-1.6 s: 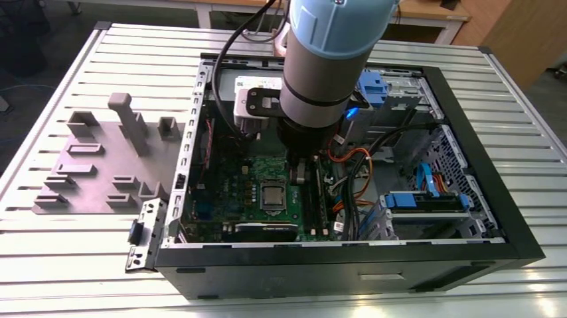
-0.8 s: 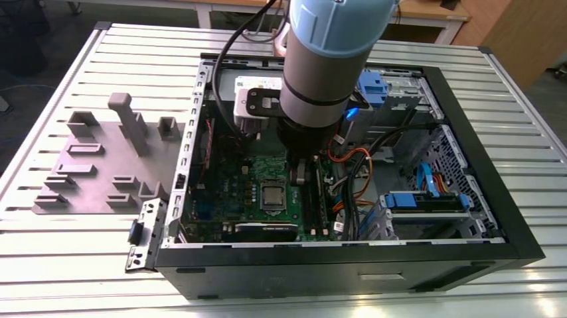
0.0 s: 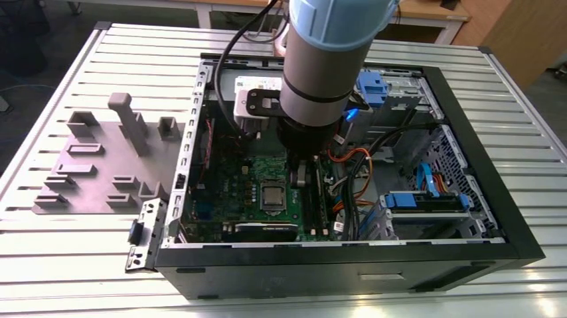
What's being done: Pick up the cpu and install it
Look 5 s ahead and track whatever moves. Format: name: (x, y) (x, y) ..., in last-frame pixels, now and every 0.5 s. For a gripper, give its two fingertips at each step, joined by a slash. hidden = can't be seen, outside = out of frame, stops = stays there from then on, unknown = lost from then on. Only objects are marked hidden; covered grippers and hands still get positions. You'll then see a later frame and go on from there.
metal CPU socket lever: (290, 178) (290, 178) (290, 179) (290, 179) (290, 180) (290, 181) (290, 183) (290, 185) (290, 186) stops
gripper: (296, 180)/(296, 180) (296, 180)/(296, 181) (296, 181)/(296, 181) (296, 183)/(296, 183) (295, 185)/(295, 185) (295, 188)/(295, 188) (295, 191)/(295, 191) (295, 194)/(295, 194) (295, 196)/(295, 197) stops

